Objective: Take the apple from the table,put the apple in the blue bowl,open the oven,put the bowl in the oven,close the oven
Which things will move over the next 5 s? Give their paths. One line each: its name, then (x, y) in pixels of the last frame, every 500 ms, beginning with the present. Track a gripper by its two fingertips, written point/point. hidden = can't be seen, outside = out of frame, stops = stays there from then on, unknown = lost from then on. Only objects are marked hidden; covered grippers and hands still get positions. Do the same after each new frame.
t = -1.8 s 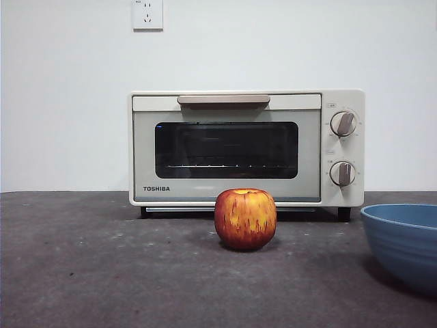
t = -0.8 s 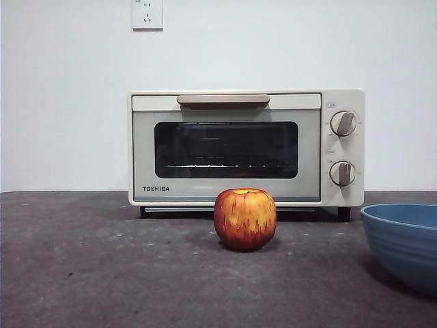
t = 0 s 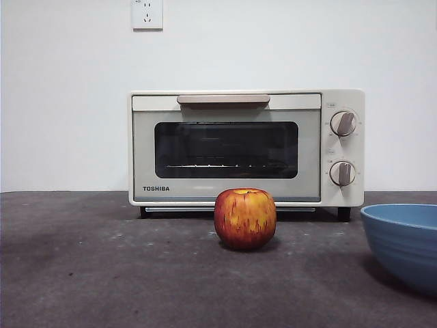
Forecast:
red and yellow apple: (245, 219) (245, 219) (245, 219) (245, 219) (245, 219) (251, 180) (283, 131) (396, 99) (424, 224) (427, 231) (427, 231)
left gripper: outside outside outside outside outside outside (5, 32)/(5, 30) (7, 34)/(8, 31) (11, 38)/(13, 34) (64, 37)/(68, 32) (155, 49)/(158, 44)
right gripper: outside outside (344, 22)/(383, 41) (227, 124)/(284, 145) (207, 208)/(270, 206) (218, 178)/(278, 177) (252, 137)/(314, 133) (361, 98)/(434, 85) (392, 173)/(436, 182) (389, 158)/(436, 167) outside

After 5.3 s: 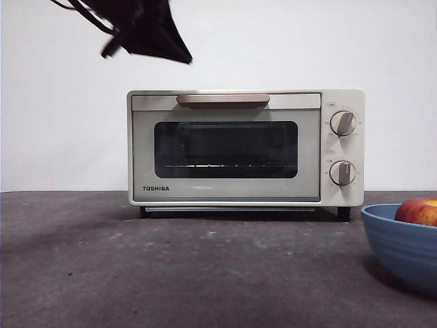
red and yellow apple: (427, 231) (427, 231) (427, 231) (427, 231) (425, 231) (420, 232) (418, 232) (416, 230) (390, 179) (308, 118) (253, 131)
blue bowl: (422, 247) (422, 247) (422, 247) (422, 247) (422, 247) (422, 247) (422, 247) (419, 246) (390, 195) (306, 127) (252, 137)
oven door with glass window: (227, 148) (227, 148) (227, 151) (226, 174) (225, 203) (225, 211) stops
left gripper: (189, 63)/(192, 59) (210, 94)/(213, 91) (223, 105)/(227, 102) (237, 144)/(243, 140) (192, 114)/(198, 110) (117, 58)/(123, 54) (52, 33)/(57, 27) outside outside (26, 3)/(30, 0) (26, 3)/(30, 0)
right gripper: outside outside outside outside outside outside outside outside (436, 183)/(436, 188) (344, 128)/(354, 133) (284, 138)/(290, 142)

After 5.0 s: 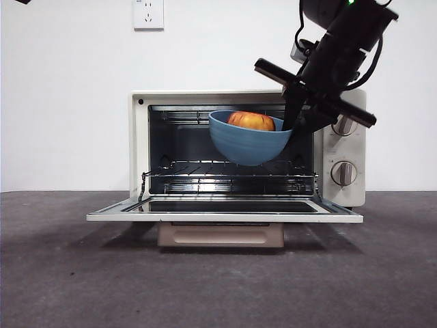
red and yellow apple: (251, 132) (251, 138) (246, 144) (242, 144) (242, 144) (242, 144) (242, 142) (244, 136) (241, 141) stops
blue bowl: (250, 137) (251, 143) (246, 152) (243, 152) (243, 152) (243, 152) (244, 150) (245, 142) (242, 147) stops
oven door with glass window: (225, 213) (225, 213) (225, 213) (225, 213) (225, 213) (225, 213) (225, 206) (228, 174) (227, 148) stops
left gripper: (26, 3)/(30, 0) (26, 5)/(30, 1) (24, 6)/(29, 1) (24, 6)/(29, 1) (45, 73)/(50, 68) (81, 180)/(85, 175) (111, 227)/(115, 221) (129, 191)/(132, 187) (142, 138)/(144, 134) (135, 126)/(137, 122) (108, 81)/(111, 77)
right gripper: (281, 139)/(287, 143) (279, 140)/(287, 147) (271, 135)/(287, 150) (266, 126)/(287, 139) outside outside outside outside outside outside outside

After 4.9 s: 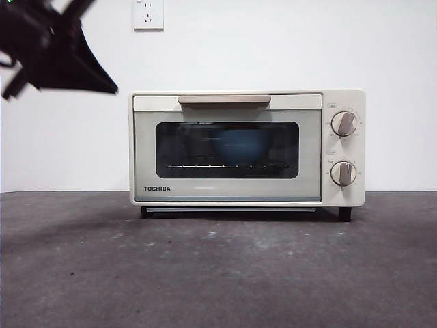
left gripper: (115, 93)/(117, 89) (83, 37)/(86, 31) (75, 37)/(79, 30) (68, 31)/(72, 25) (35, 7)/(39, 3) outside outside outside outside outside outside
right gripper: outside (366, 5)/(389, 18) (373, 5)/(379, 9) (378, 5)/(383, 10) (378, 5)/(383, 10) (378, 5)/(383, 10) (378, 5)/(383, 10) (378, 5)/(383, 10) (378, 5)/(383, 10) (383, 5)/(388, 10) outside

